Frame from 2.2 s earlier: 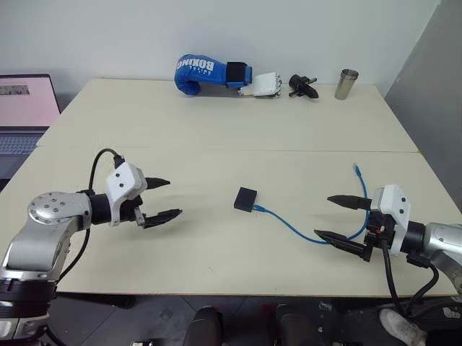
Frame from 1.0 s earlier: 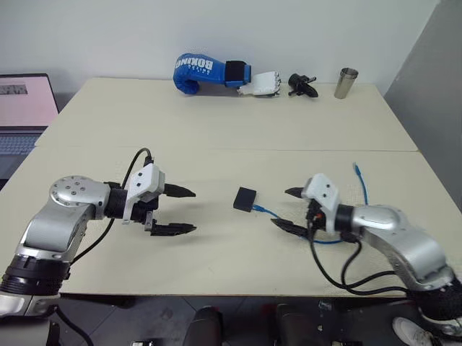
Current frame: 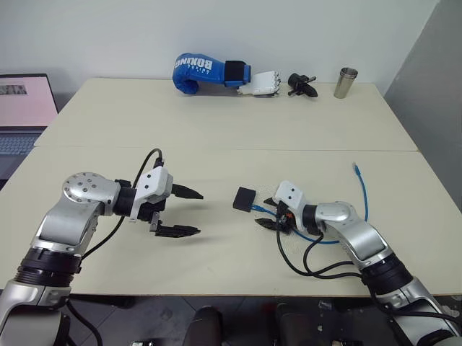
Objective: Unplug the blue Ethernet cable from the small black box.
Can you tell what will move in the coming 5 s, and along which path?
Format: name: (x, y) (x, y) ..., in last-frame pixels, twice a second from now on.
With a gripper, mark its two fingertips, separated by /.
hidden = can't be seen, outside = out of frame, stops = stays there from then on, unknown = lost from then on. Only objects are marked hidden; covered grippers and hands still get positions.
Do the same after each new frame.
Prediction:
small black box: (245, 199) (248, 194) (238, 181) (231, 173) (232, 169) (234, 172) (236, 182) (237, 189) (237, 188) (235, 186) (234, 185)
blue Ethernet cable: (335, 241) (337, 241) (330, 228) (324, 218) (324, 217) (323, 219) (325, 223) (327, 226) (326, 226) stops
left gripper: (204, 197)/(201, 231) (206, 192)/(207, 221) (218, 183)/(222, 199) (226, 179)/(230, 185) (227, 177)/(230, 179) (228, 179)/(230, 180) (230, 187)/(231, 190) (230, 193)/(231, 197) (230, 192)/(230, 196) (228, 189)/(229, 194) (227, 188)/(228, 192)
right gripper: (263, 201)/(255, 220) (262, 201)/(259, 208) (255, 186)/(254, 191) (250, 176)/(250, 182) (251, 173)/(250, 180) (251, 173)/(250, 185) (256, 177)/(252, 191) (258, 186)/(252, 198) (251, 192)/(247, 202) (249, 191)/(245, 199) (246, 191)/(243, 198)

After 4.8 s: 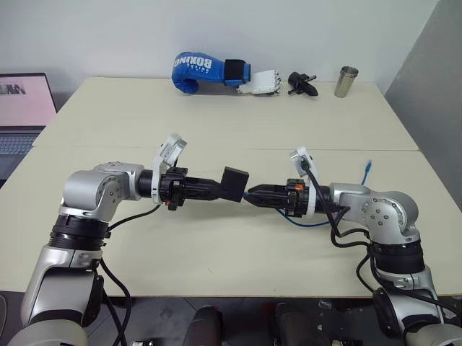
blue Ethernet cable: (324, 223) (324, 224) (322, 230) (322, 232) (322, 232) (323, 233) stops
right gripper: (247, 190)/(243, 197) (245, 191)/(242, 199) (246, 194)/(244, 199) (246, 194)/(244, 199) (249, 195)/(246, 200) (249, 195)/(246, 201) (248, 193)/(244, 199) (250, 195)/(244, 201) (250, 196)/(244, 201) (252, 198)/(246, 204) (254, 200)/(249, 207)

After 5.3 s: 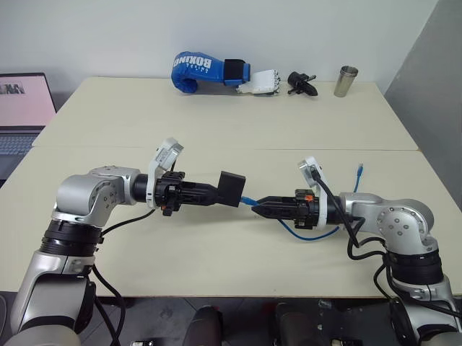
small black box: (230, 189) (231, 190) (231, 190) (232, 190) (232, 190) (232, 190) (232, 190) (232, 191) (226, 184) (218, 175) (211, 160)
blue Ethernet cable: (322, 236) (321, 238) (321, 238) (321, 239) (321, 239) (321, 239) (321, 239) (321, 239) (335, 237) (353, 235) (358, 233)
left gripper: (224, 194)/(224, 198) (224, 194)/(224, 198) (224, 194)/(224, 198) (224, 195)/(225, 199) (224, 195)/(225, 199) (224, 195)/(225, 199) (225, 195)/(226, 199) (225, 195)/(225, 200) (219, 189)/(220, 193) (212, 181)/(213, 184) (207, 165)/(209, 168)
right gripper: (256, 202)/(250, 208) (246, 196)/(244, 203) (246, 195)/(244, 202) (245, 195)/(244, 203) (245, 197)/(243, 205) (244, 197)/(242, 205) (245, 196)/(242, 203) (245, 198)/(242, 204) (267, 188)/(265, 192) (296, 175)/(294, 178) (286, 163)/(276, 173)

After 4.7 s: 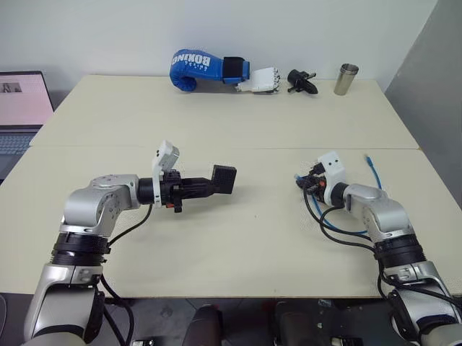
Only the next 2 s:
small black box: (224, 180) (203, 146) (182, 156) (179, 160) (176, 162)
left gripper: (218, 185)/(219, 187) (199, 151)/(203, 154) (180, 159)/(185, 160) (174, 164)/(184, 167) (167, 169)/(181, 173)
right gripper: (298, 177)/(295, 182) (277, 153)/(263, 168) (243, 164)/(231, 183) stops

